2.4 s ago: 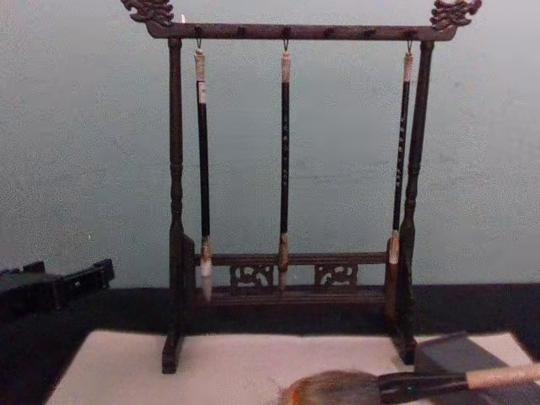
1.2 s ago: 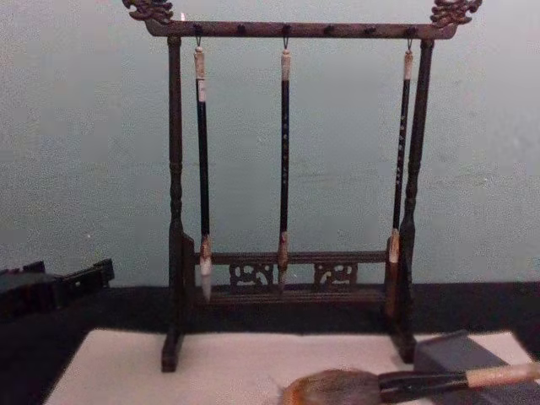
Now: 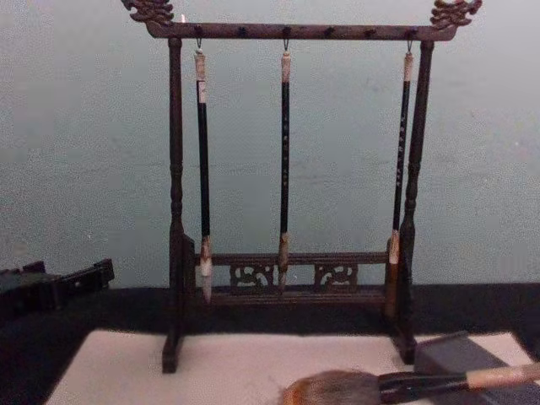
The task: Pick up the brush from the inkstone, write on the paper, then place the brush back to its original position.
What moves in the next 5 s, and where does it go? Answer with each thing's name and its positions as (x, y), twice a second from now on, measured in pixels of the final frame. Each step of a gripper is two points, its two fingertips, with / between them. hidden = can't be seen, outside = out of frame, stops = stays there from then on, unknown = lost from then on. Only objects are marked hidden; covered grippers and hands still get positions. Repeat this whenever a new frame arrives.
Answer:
large calligraphy brush with wooden handle: (462, 381) (463, 382) (463, 383) (464, 384) (464, 378) (462, 370) (460, 352) (443, 333) (413, 327) (380, 322) (356, 346)
right gripper: outside outside outside outside outside outside outside (525, 273)/(537, 267) (490, 264)/(503, 255) (446, 253)/(460, 241) (403, 280)/(417, 258)

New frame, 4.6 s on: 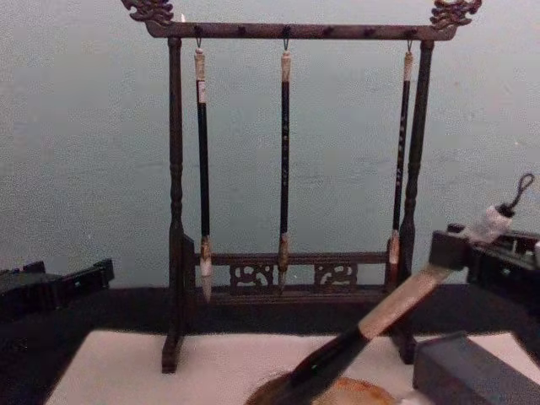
large calligraphy brush with wooden handle: (374, 321) (351, 352) (334, 386) (356, 397) (398, 397) (429, 395) (404, 388) (378, 380) (386, 391) (439, 403) (477, 385)
right gripper: (437, 251)/(451, 238) (394, 288)/(408, 263) (362, 332)/(380, 305) (385, 341)/(397, 313) (438, 340)/(448, 310) (480, 335)/(489, 306) (461, 317)/(470, 289) (441, 300)/(451, 273) (438, 323)/(447, 296) (484, 354)/(491, 327) outside

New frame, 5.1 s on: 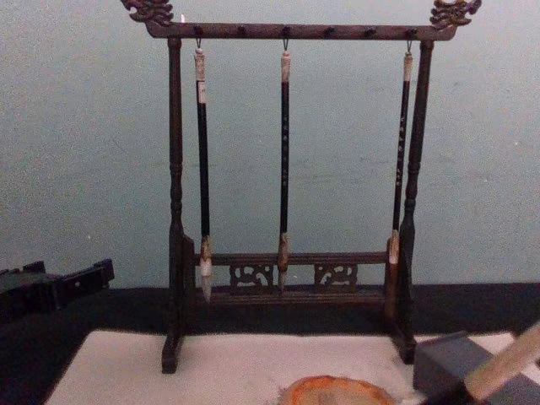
large calligraphy brush with wooden handle: (483, 380) (417, 362) (397, 403) (435, 403) (482, 403) (483, 386) (437, 296) (443, 293) (447, 293) (449, 305) (451, 315)
right gripper: outside (508, 272)/(516, 247) (440, 348)/(447, 317) (470, 370)/(476, 340) (525, 359)/(531, 335) outside (527, 210)/(538, 200) (525, 215)/(536, 207) (522, 223)/(534, 217) (521, 240)/(533, 234) (522, 254)/(533, 248)

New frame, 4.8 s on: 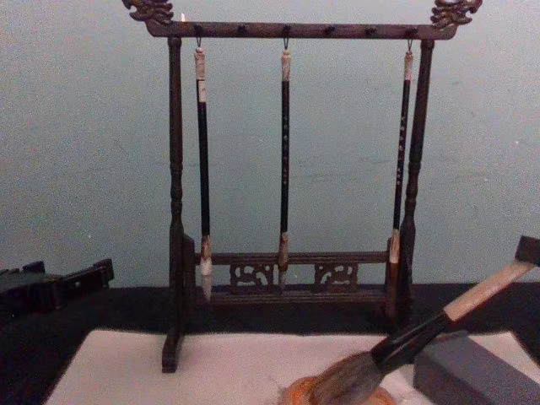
large calligraphy brush with wooden handle: (450, 313) (452, 318) (455, 324) (458, 330) (461, 336) (463, 344) (463, 354) (463, 361) (462, 365) stops
right gripper: (521, 251)/(532, 245) (523, 258)/(534, 252) (525, 265)/(536, 260) (530, 277)/(532, 269) (536, 289)/(525, 278) (538, 297)/(521, 283) outside outside outside outside outside

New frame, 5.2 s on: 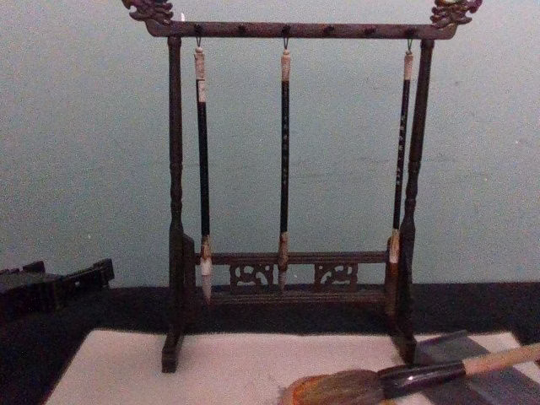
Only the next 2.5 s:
right gripper: outside (499, 332)/(532, 264) (442, 386)/(475, 300) (417, 398)/(455, 321) stops

